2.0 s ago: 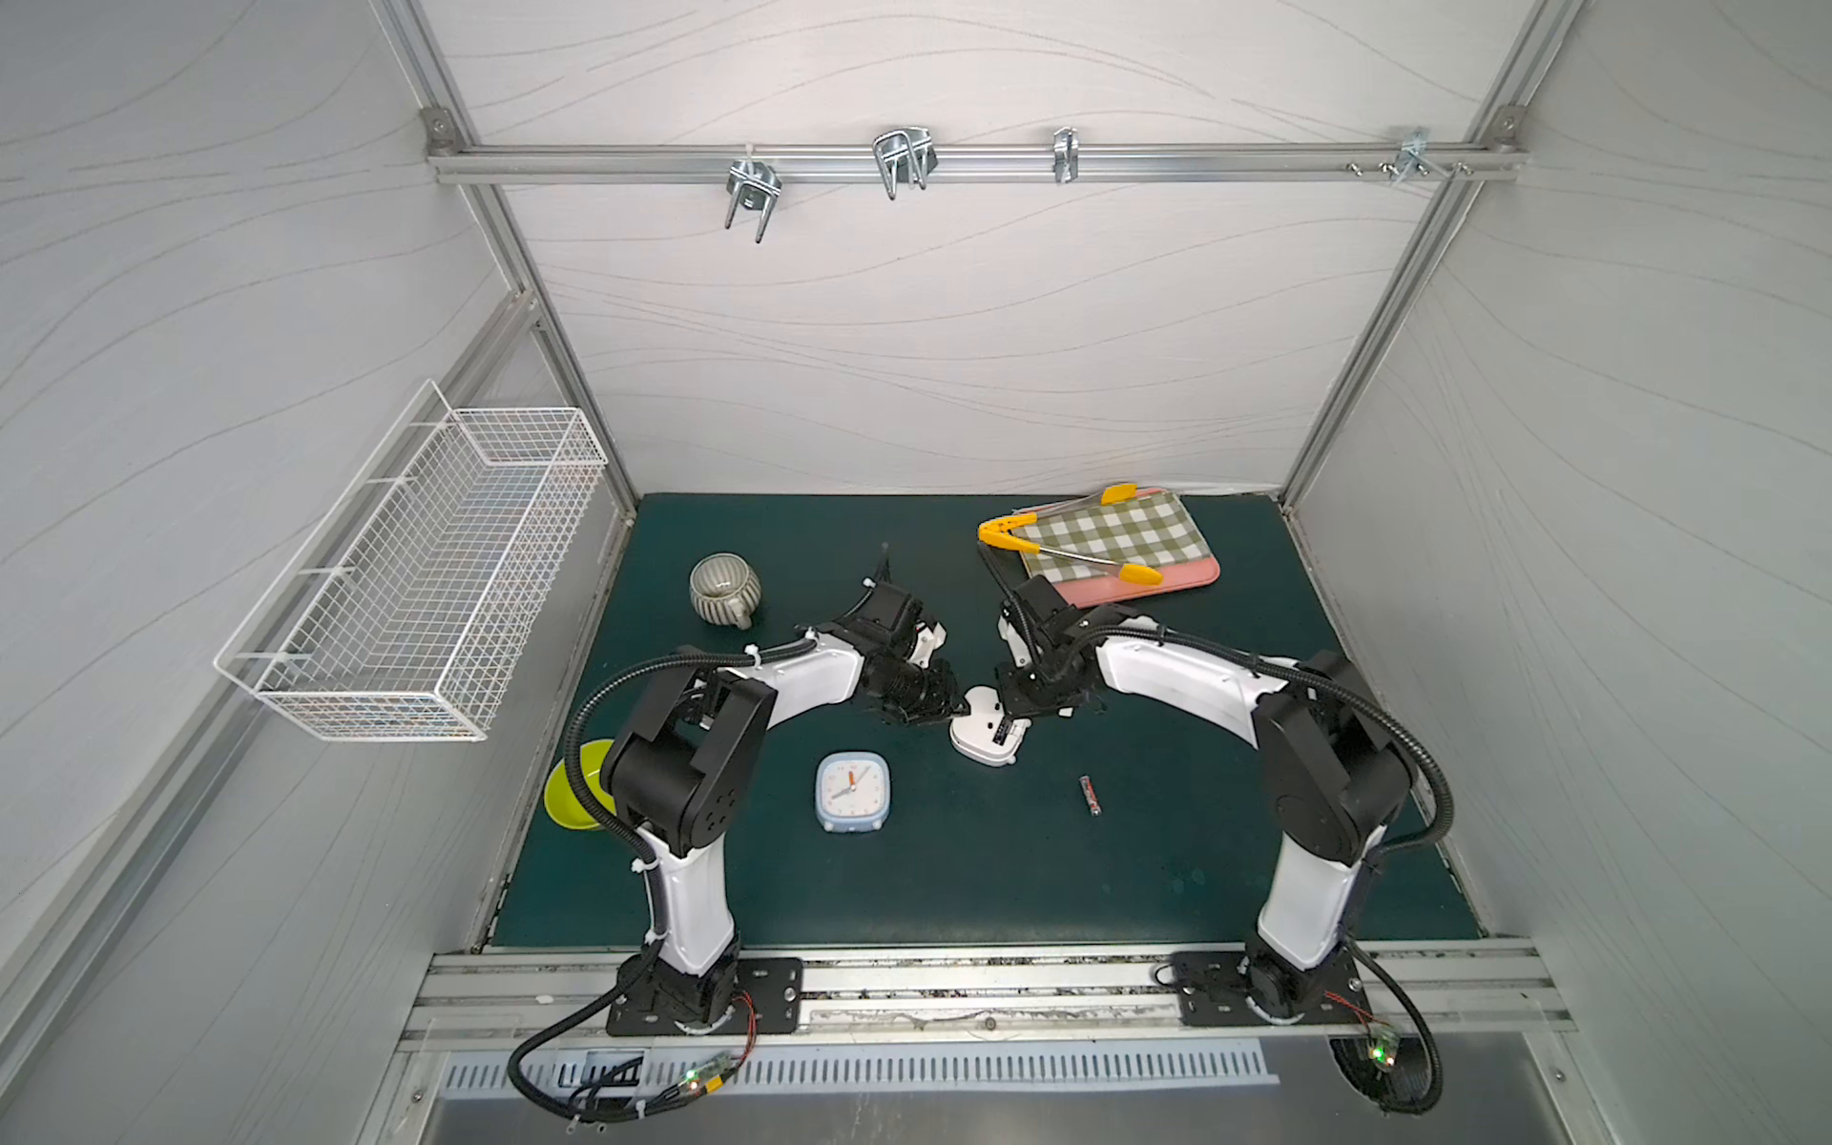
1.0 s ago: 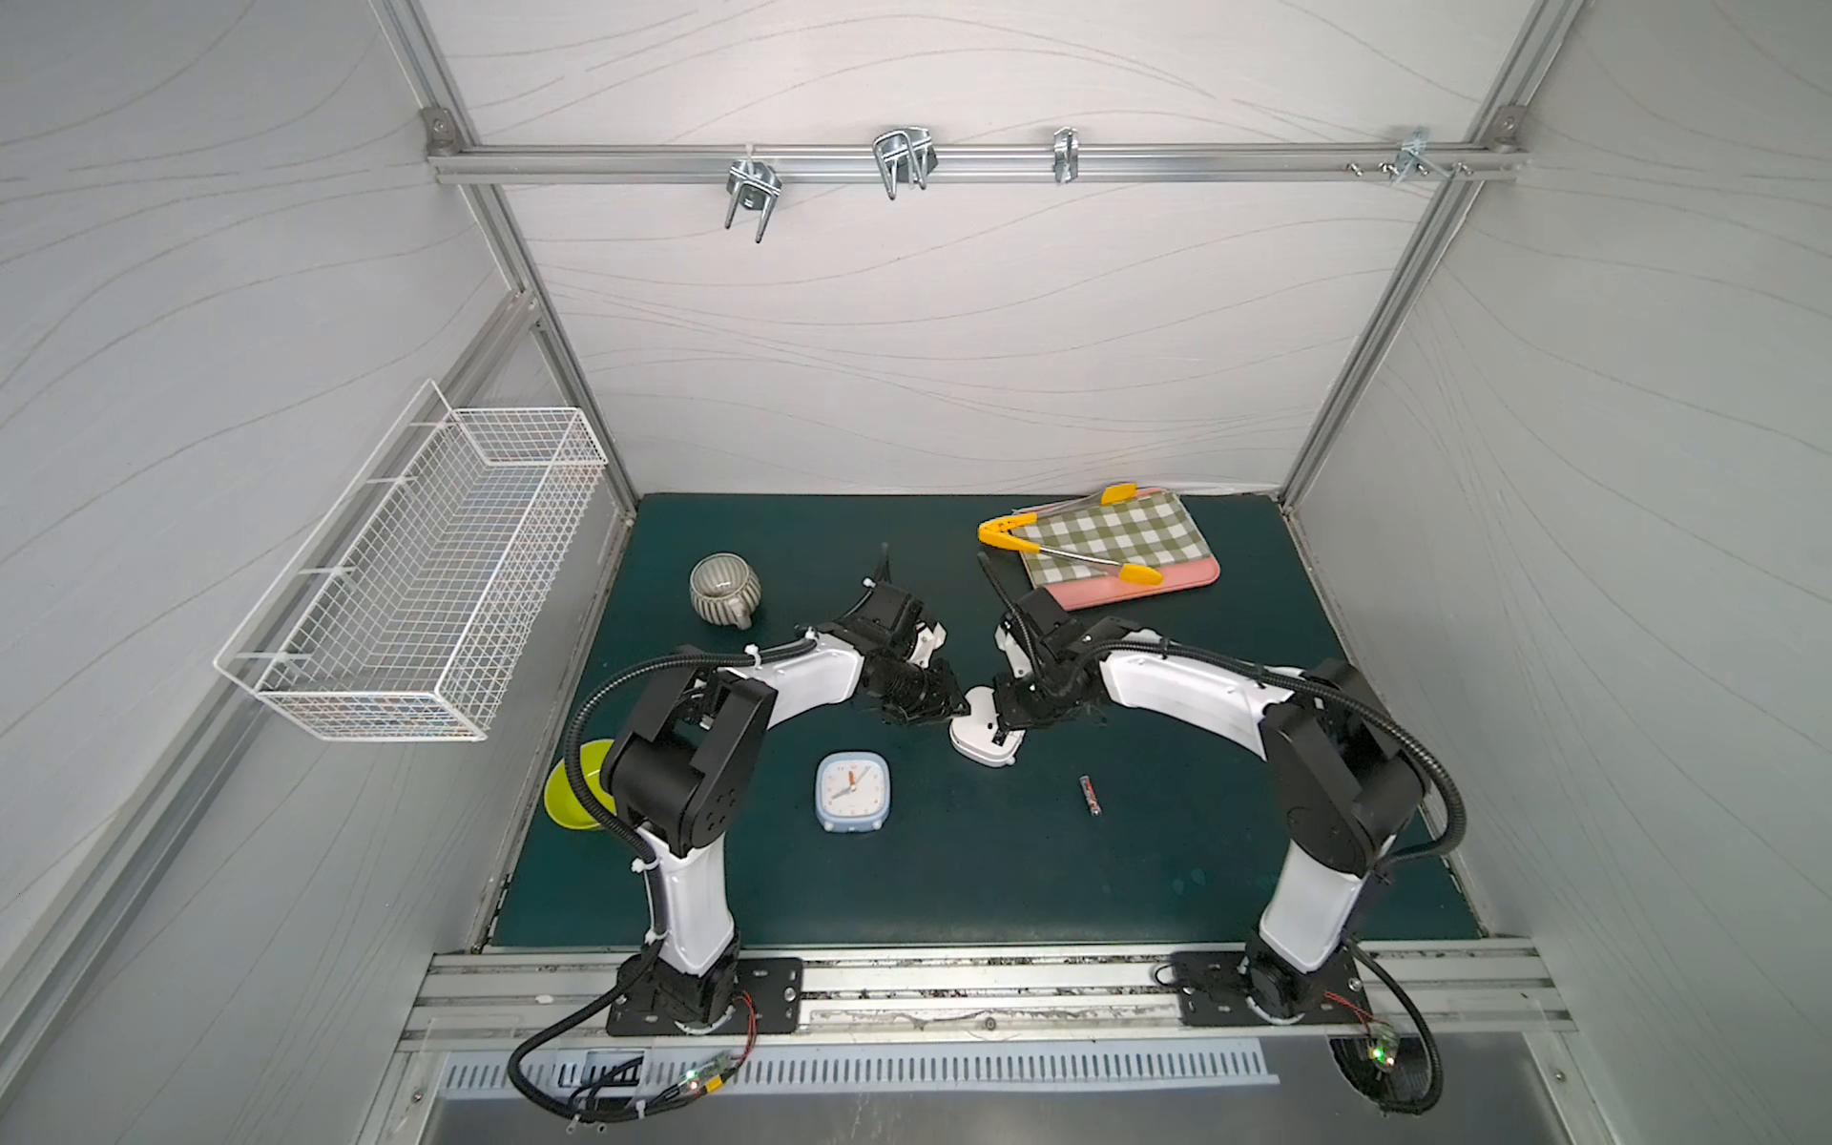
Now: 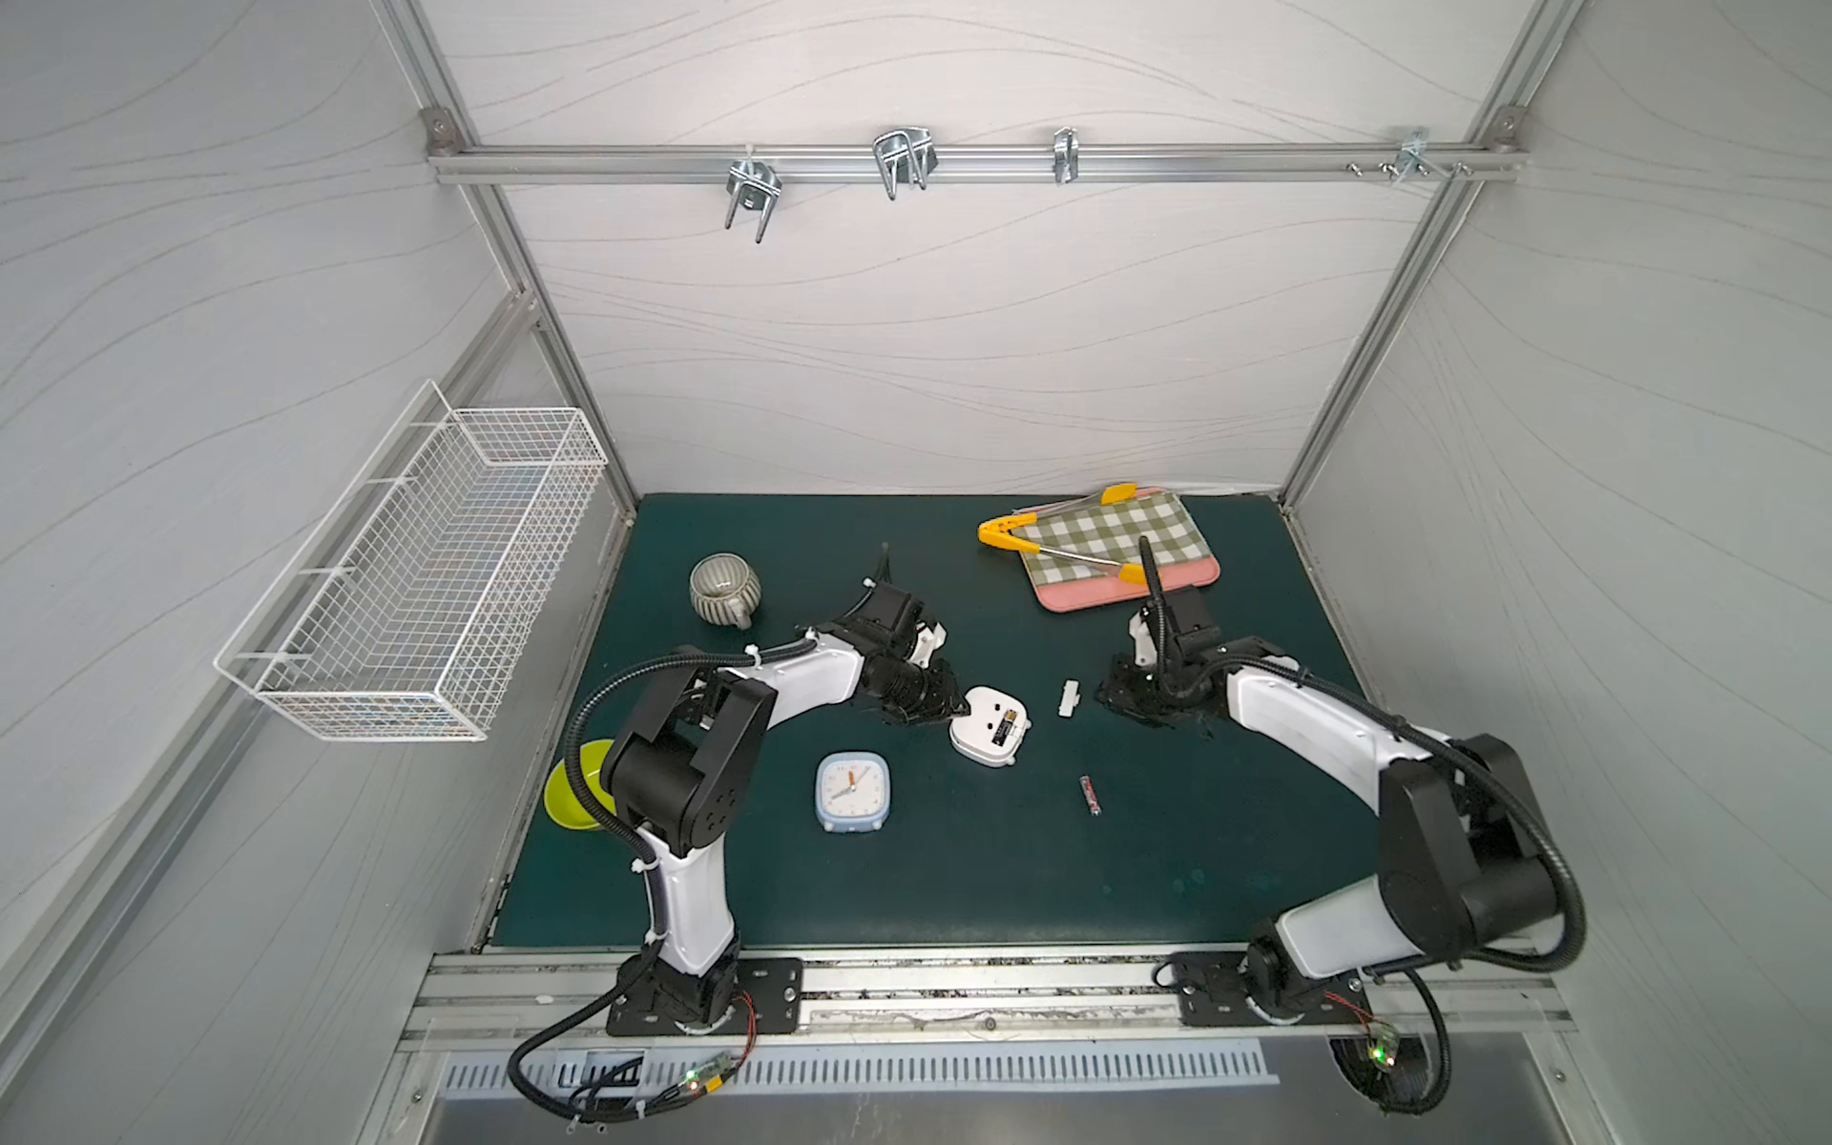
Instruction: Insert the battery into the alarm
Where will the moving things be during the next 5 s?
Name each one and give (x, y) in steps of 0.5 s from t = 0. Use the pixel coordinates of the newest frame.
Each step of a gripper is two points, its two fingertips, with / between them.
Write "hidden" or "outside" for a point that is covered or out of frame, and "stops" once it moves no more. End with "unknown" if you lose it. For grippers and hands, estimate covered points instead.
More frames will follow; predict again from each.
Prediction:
white alarm clock: (988, 727) (988, 727) (988, 727) (988, 727) (988, 727) (988, 727) (988, 727) (993, 727) (1025, 746) stops
white battery cover: (1068, 698) (1068, 698) (1068, 698) (1065, 698) (1065, 698) (1062, 696) (1065, 688) (1051, 706) (1058, 734) stops
black and gold battery: (1005, 727) (1005, 727) (1005, 727) (1005, 727) (1005, 727) (1005, 727) (1005, 727) (1010, 727) (1042, 743) stops
left gripper: (967, 704)/(962, 713) (967, 704)/(962, 713) (967, 704)/(962, 713) (967, 704)/(962, 713) (967, 704)/(962, 713) (967, 704)/(962, 713) (967, 704)/(962, 713) (970, 707)/(965, 715) (1005, 736)/(999, 748) stops
right gripper: (1096, 693)/(1105, 704) (1078, 693)/(1083, 707) (1074, 690)/(1077, 704) (1071, 693)/(1074, 702) (1071, 693)/(1071, 701) (1068, 693)/(1068, 701) (1070, 685)/(1070, 693) (1060, 703)/(1060, 711) (1048, 728)/(1051, 737) stops

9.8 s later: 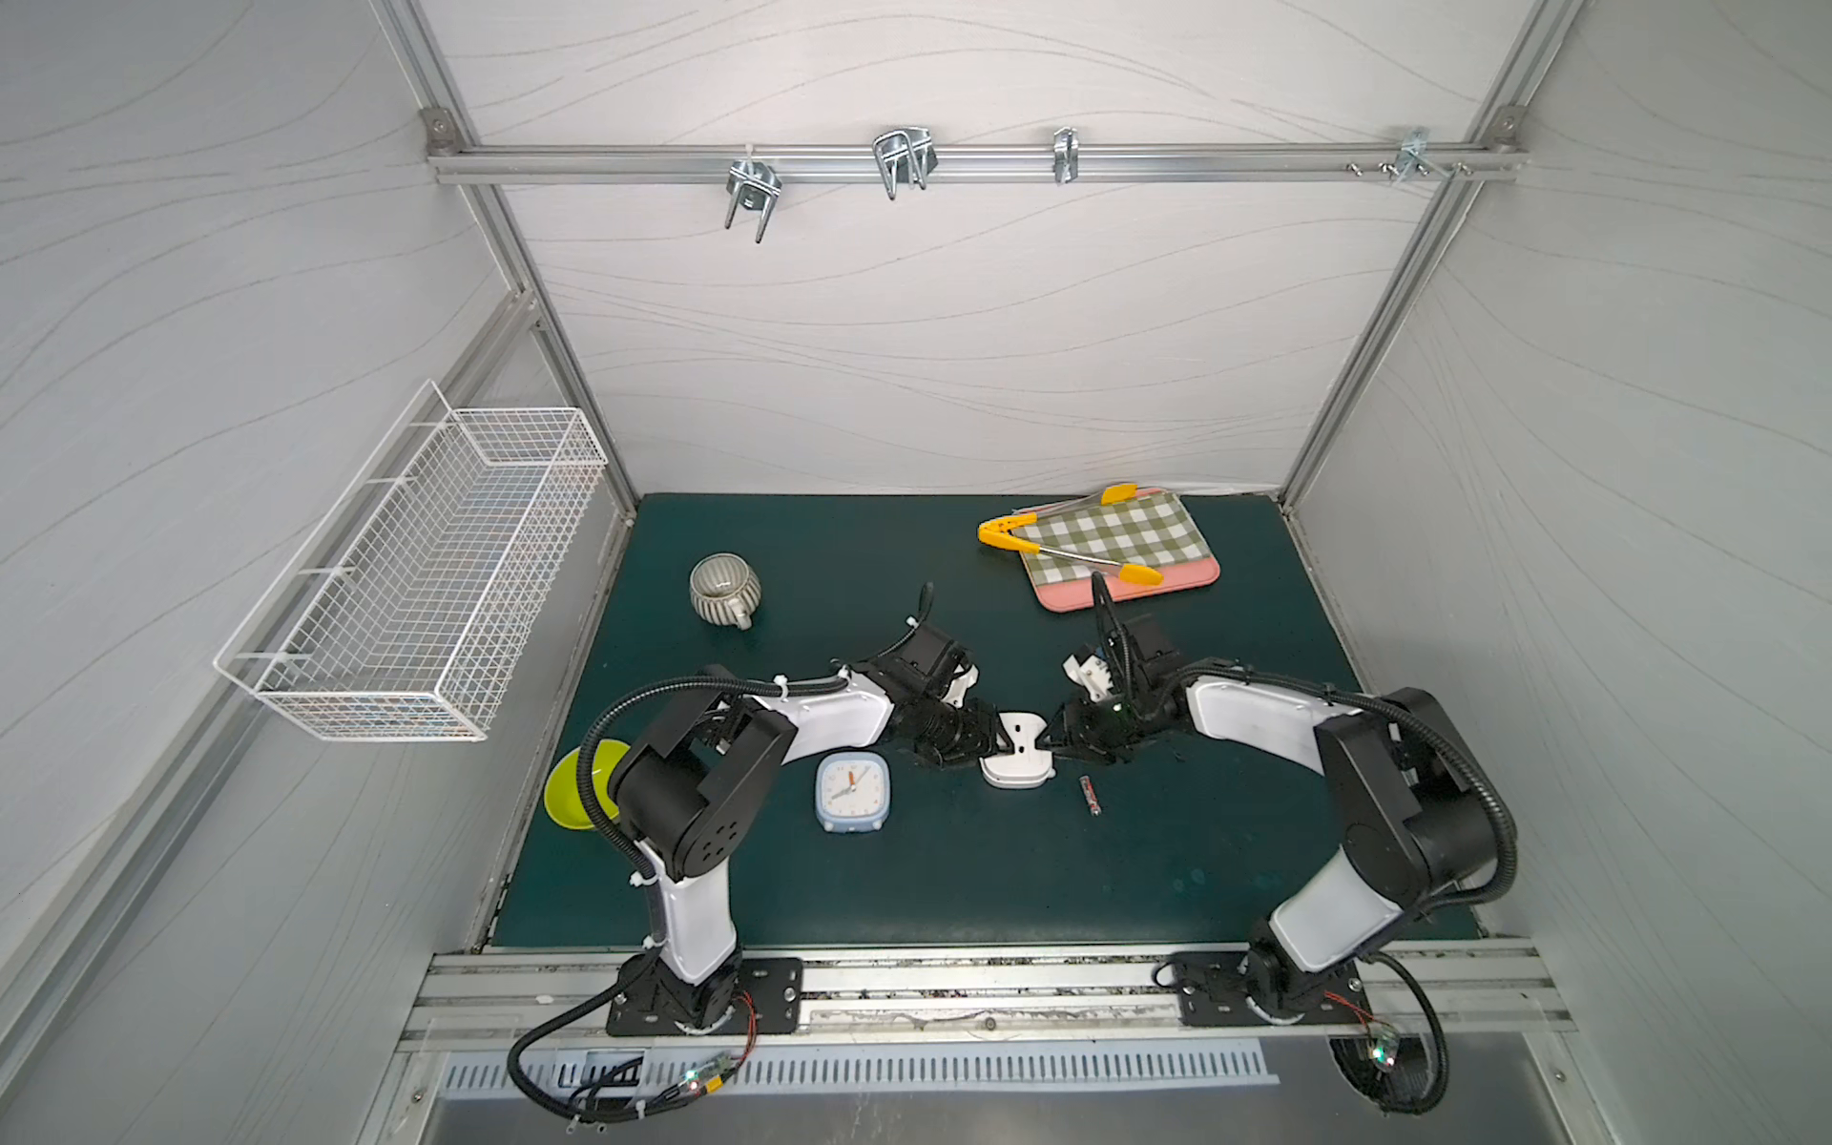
white alarm clock: (1016, 750) (1014, 750) (1013, 750) (1014, 750) (1015, 750) (1016, 750) (1012, 742) (1005, 730) (999, 721) stops
left gripper: (1013, 744)/(1011, 753) (1016, 744)/(1013, 753) (945, 701)/(954, 720) (884, 664)/(905, 693) (884, 664)/(905, 693) (884, 664)/(905, 693) (917, 664)/(937, 693) (959, 670)/(978, 697) (976, 689)/(990, 710) stops
right gripper: (1036, 739)/(1039, 747) (1034, 733)/(1037, 742) (1010, 745)/(1027, 746) (990, 757)/(1019, 751) (989, 763)/(1018, 756) (988, 768)/(1017, 760) (988, 755)/(1012, 761) (985, 737)/(1006, 760) stops

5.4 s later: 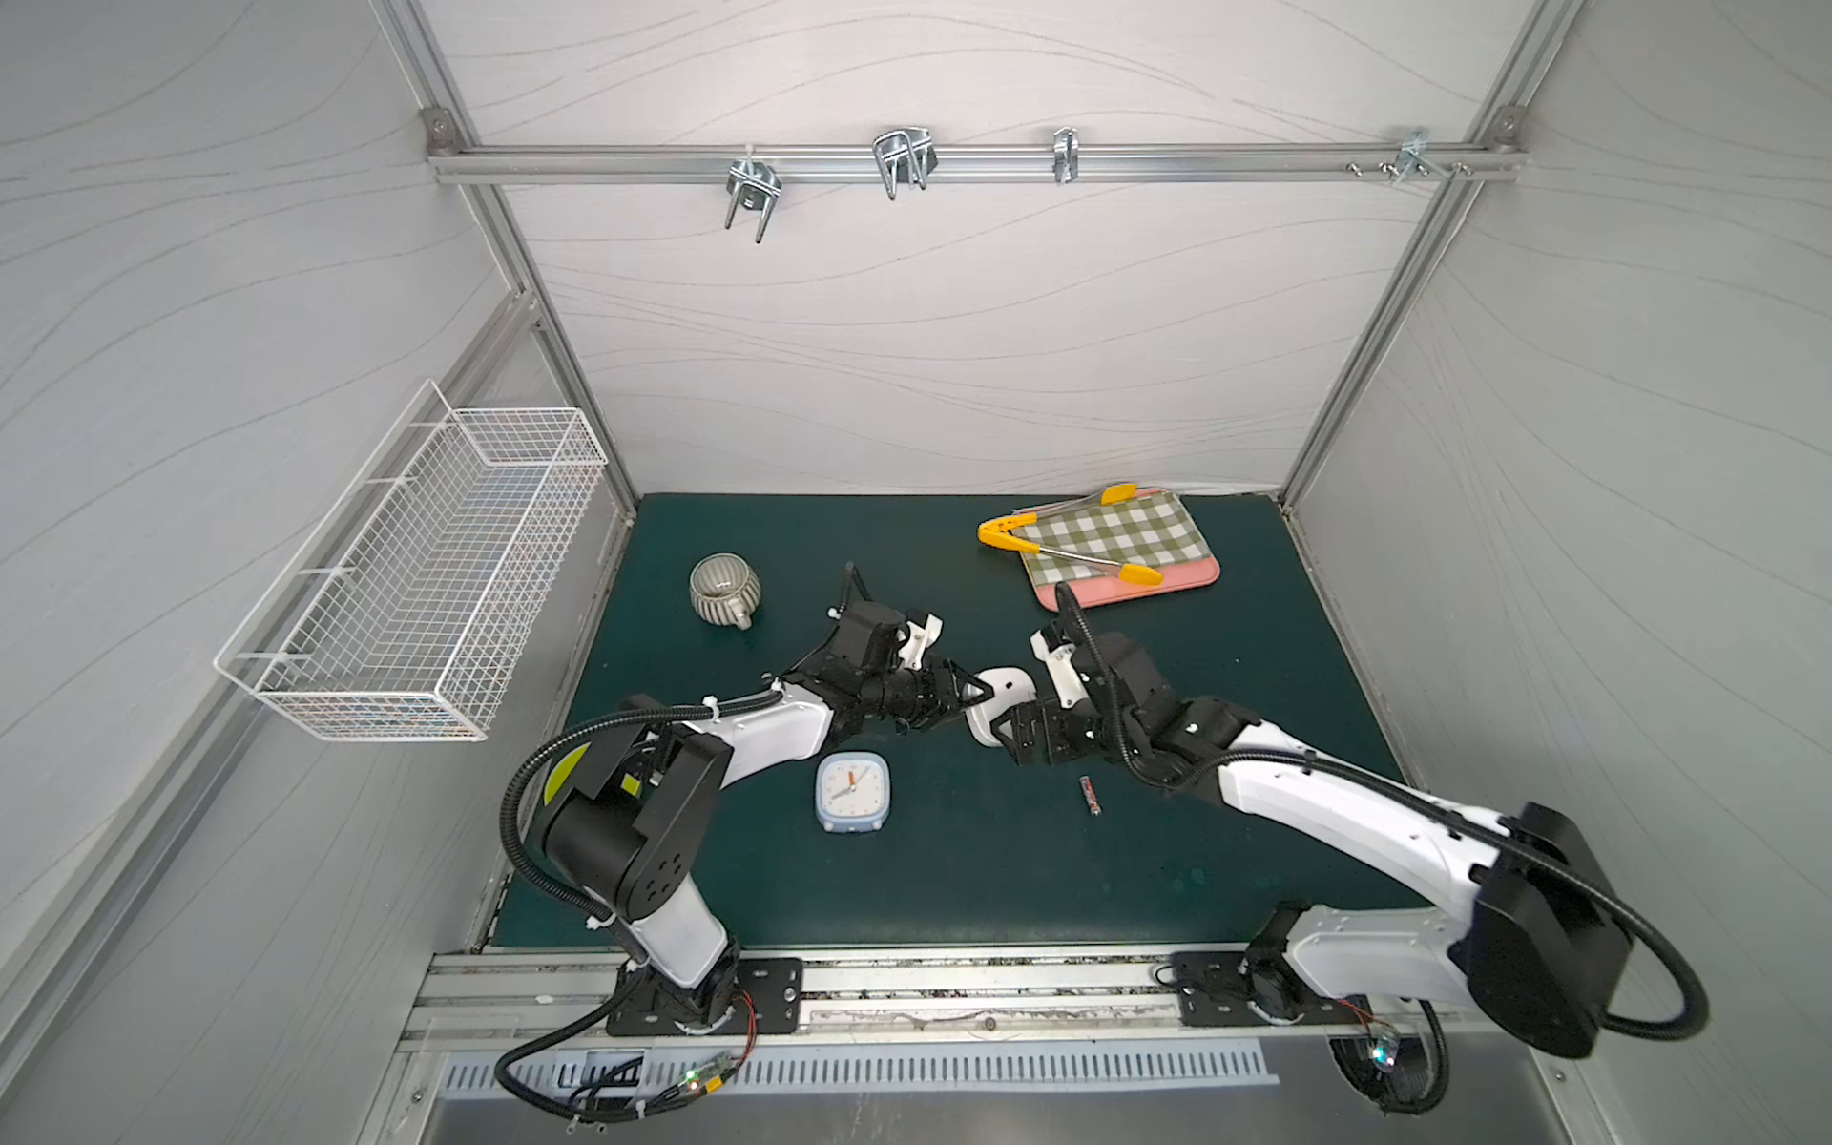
white alarm clock: (999, 707) (993, 662) (1010, 655) (1008, 647) (1019, 650) (1022, 653) (1001, 632) (961, 631) stops
left gripper: (990, 684)/(990, 698) (984, 649)/(990, 668) (994, 647)/(1005, 667) (996, 647)/(1005, 667) (1008, 650)/(1016, 670) (1002, 635)/(1028, 678) (921, 668)/(969, 715) (869, 716)/(915, 710) (863, 714)/(895, 716) (860, 748)/(867, 778) (878, 767)/(878, 792)
right gripper: (993, 724)/(1019, 759) (1044, 667)/(1068, 716) (1047, 637)/(1069, 700) (1042, 630)/(1059, 693) (1039, 635)/(1053, 673) (1039, 635)/(1053, 673) (1014, 617)/(1030, 646) (969, 612)/(985, 641) (982, 619)/(1010, 661) (1013, 668)/(1050, 701) (993, 714)/(1031, 736)

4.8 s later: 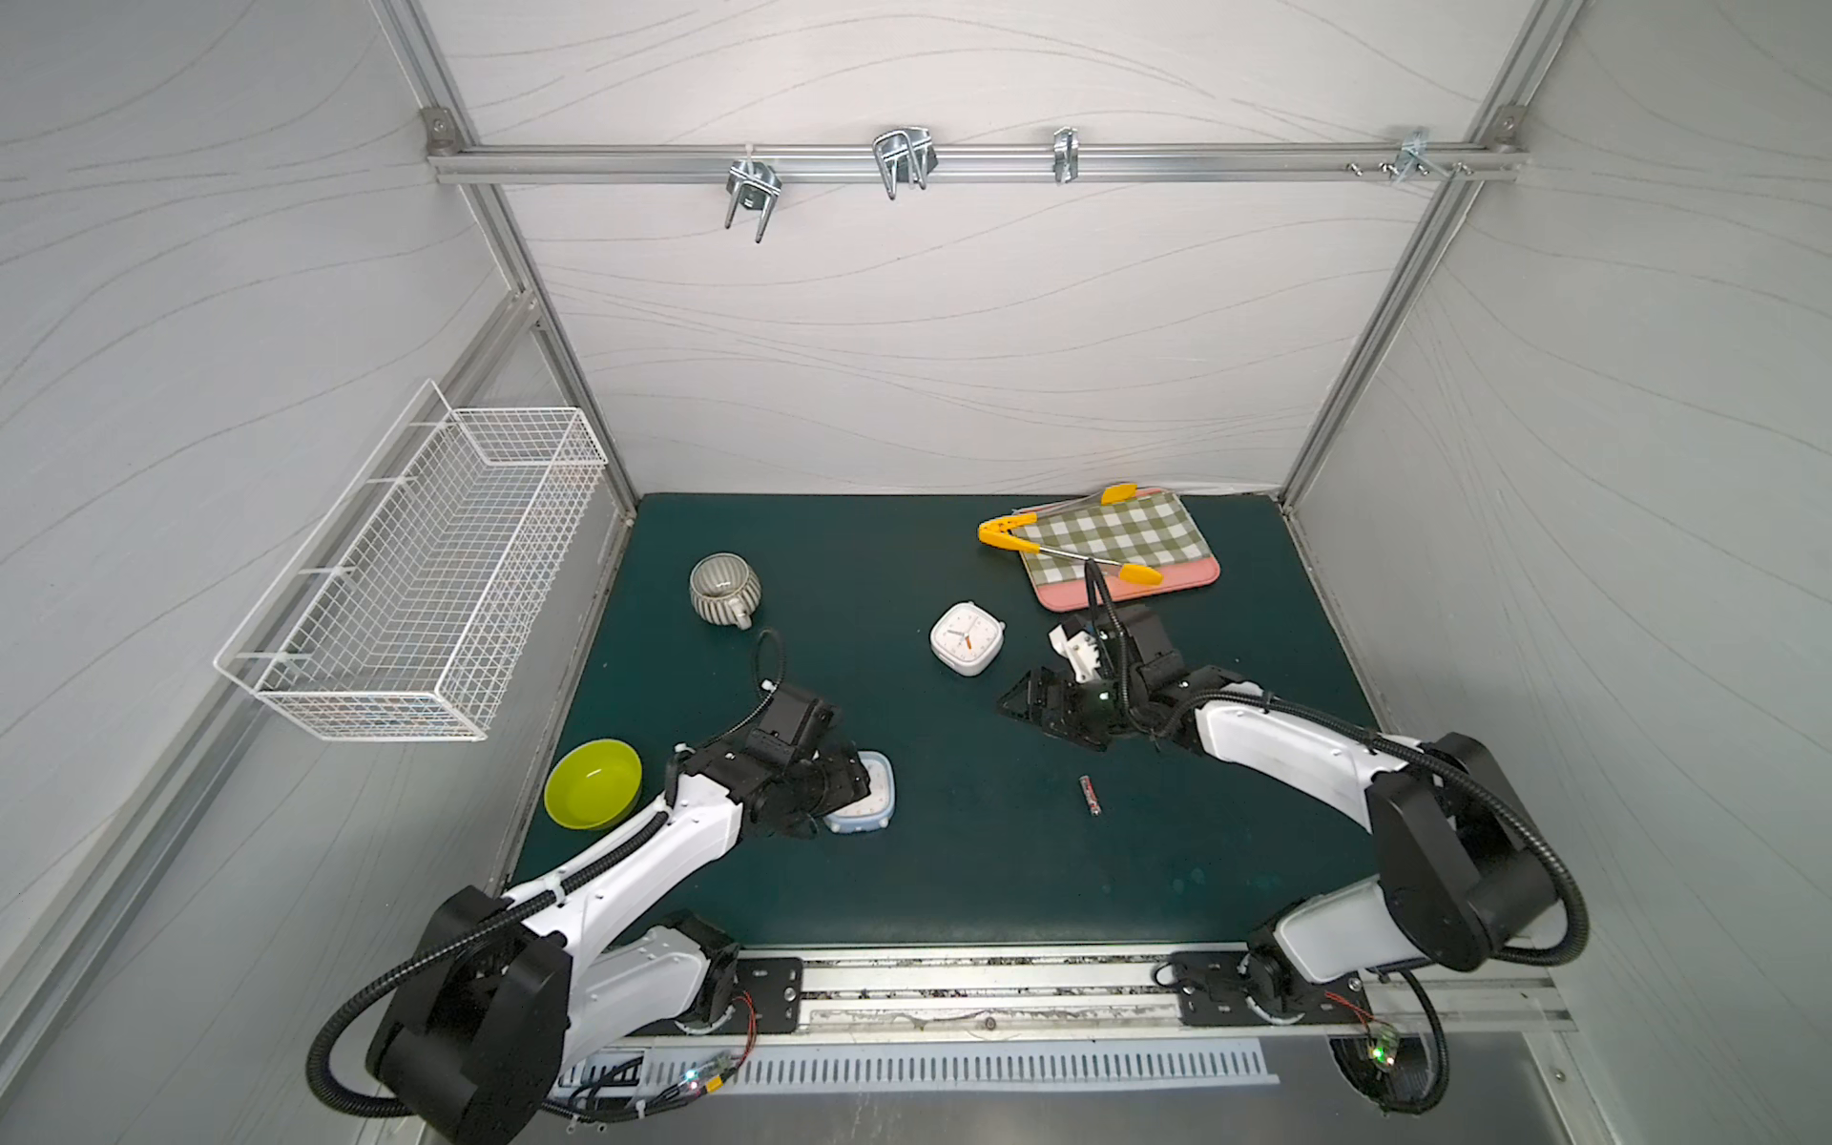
light blue alarm clock: (856, 793) (893, 784) (928, 778) (938, 776) (936, 776) (934, 774) (931, 768) (944, 724) (976, 706) (1009, 701) (1021, 709)
left gripper: (862, 767)/(865, 793) (902, 767)/(899, 790) (908, 757)/(905, 778) (907, 756)/(904, 776) (906, 760)/(903, 779) (907, 759)/(902, 776) (896, 756)/(892, 778) (852, 698)/(867, 719) (843, 667)/(866, 688) stops
right gripper: (1002, 704)/(1039, 724) (979, 730)/(1019, 753) (981, 746)/(1017, 781) (968, 756)/(1002, 796) (949, 762)/(980, 795) (942, 764)/(966, 789) (942, 762)/(965, 783) (955, 722)/(971, 740) (973, 701)/(986, 721) (991, 692)/(1003, 715) (1000, 698)/(1012, 724)

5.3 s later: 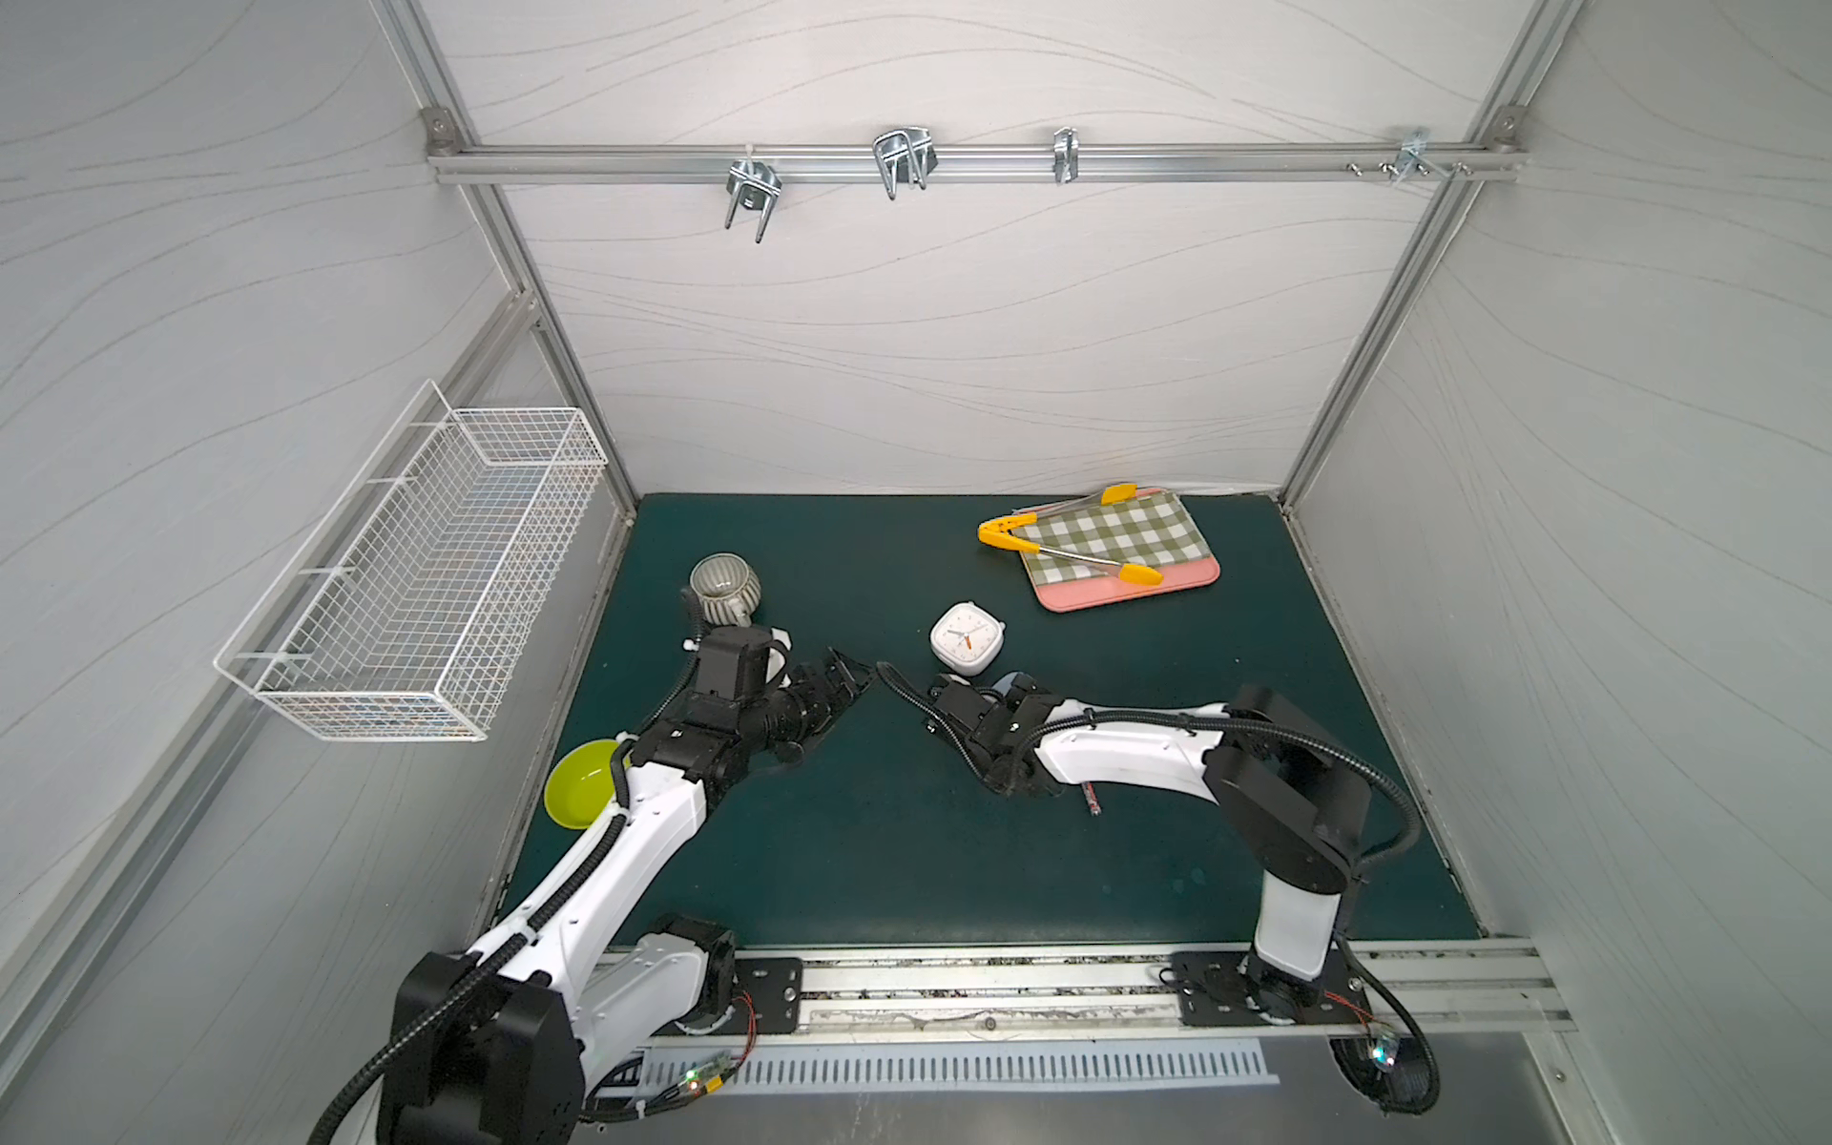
light blue alarm clock: (1019, 713) (1019, 716) (1018, 717) (1012, 728) (1005, 744) stops
left gripper: (842, 653)/(867, 678) (856, 664)/(879, 687) (916, 673)/(936, 705) (917, 677)/(937, 708) (926, 686)/(947, 713) (963, 712)/(972, 729) (985, 727)/(988, 739) stops
right gripper: (996, 698)/(1011, 727) (1019, 687)/(1033, 718) (1042, 664)/(1064, 677) (1004, 680)/(1022, 688) (994, 699)/(1013, 707) (1013, 715)/(1026, 723) (1023, 725)/(1032, 734) stops

